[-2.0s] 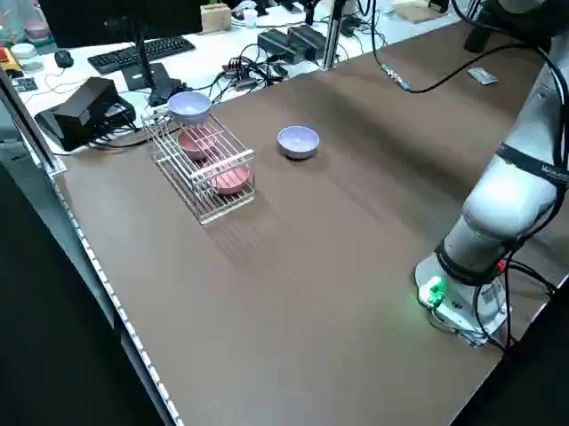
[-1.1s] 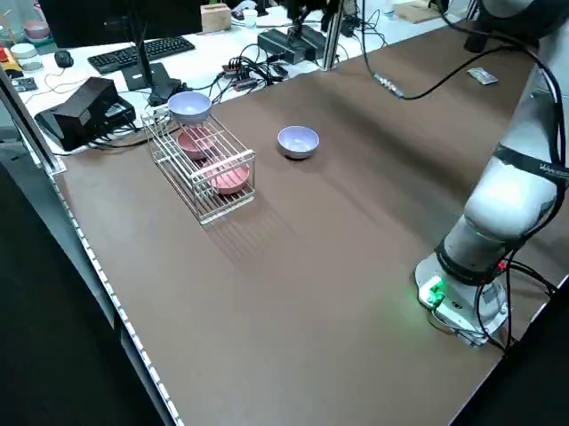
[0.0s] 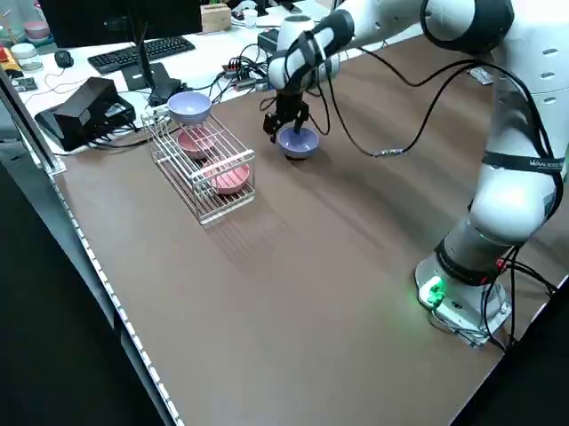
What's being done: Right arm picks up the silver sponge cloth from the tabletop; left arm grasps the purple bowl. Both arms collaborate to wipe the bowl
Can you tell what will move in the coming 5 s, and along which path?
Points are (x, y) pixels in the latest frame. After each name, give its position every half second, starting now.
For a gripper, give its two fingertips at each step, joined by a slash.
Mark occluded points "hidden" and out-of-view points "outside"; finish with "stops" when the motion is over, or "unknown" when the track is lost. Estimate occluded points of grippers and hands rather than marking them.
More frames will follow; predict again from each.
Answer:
purple bowl: (298, 142) (298, 142) (304, 140) (339, 124) (375, 109) (402, 99) (410, 102) (418, 105) stops
silver sponge cloth: (482, 75) (482, 75) (482, 75) hidden hidden hidden hidden (436, 84) (430, 95) (424, 104) (424, 105)
left gripper: (272, 142)/(298, 134) (277, 147)/(292, 141) (287, 149)/(291, 145) (323, 131)/(327, 128) (359, 114)/(363, 111) (387, 103)/(390, 101) (397, 107)/(400, 105) (407, 111)/(410, 109) stops
right gripper: (473, 54)/(493, 61) (475, 64)/(489, 69) (477, 71)/(486, 76) (472, 67)/(480, 70) (468, 62)/(474, 65) (461, 61)/(466, 64) (449, 70)/(454, 72) (436, 78)/(442, 81) (427, 91)/(432, 94) (422, 100)/(427, 103) (421, 101)/(427, 104)

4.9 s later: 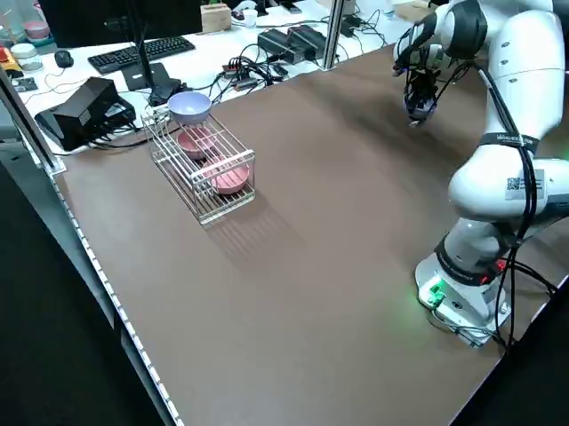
purple bowl: (421, 106) (423, 106) (421, 105) (419, 104) (418, 104) (417, 104) (407, 102) (376, 100) (334, 111) (315, 133) (309, 141)
silver sponge cloth: (423, 105) (431, 106) (433, 100) (435, 95) (438, 90) (440, 85) (441, 82) hidden hidden (481, 75) (481, 75)
left gripper: (410, 114)/(413, 111) (412, 114)/(416, 111) (411, 113)/(415, 110) (409, 112)/(413, 109) (408, 111)/(411, 109) (406, 111)/(410, 108) (396, 108)/(400, 106) (363, 105)/(367, 103) (318, 115)/(322, 112) (299, 141)/(304, 137) (286, 127)/(304, 121)
right gripper: (421, 101)/(426, 104) (427, 101)/(432, 104) (429, 97)/(435, 99) (431, 91)/(436, 94) (434, 86)/(439, 89) (436, 80)/(441, 83) (445, 71)/(450, 74) (464, 61)/(469, 64) (476, 64)/(483, 67) (475, 69)/(487, 74) (473, 58)/(490, 64)

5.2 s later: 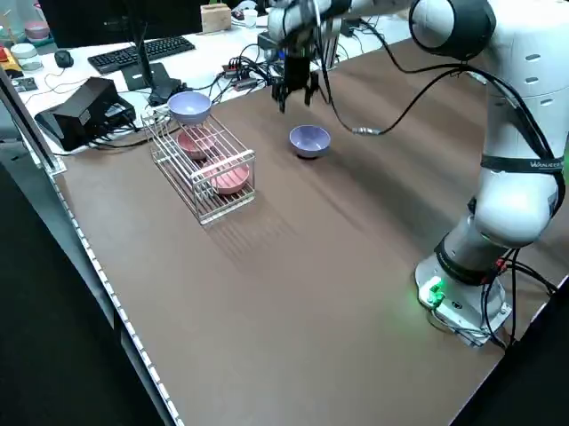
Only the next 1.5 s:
left gripper: (282, 113)/(308, 106) (288, 64)/(317, 58) (294, 42)/(323, 37) (298, 29)/(326, 25)
right gripper: (471, 50)/(491, 57) (472, 22)/(492, 29) outside outside

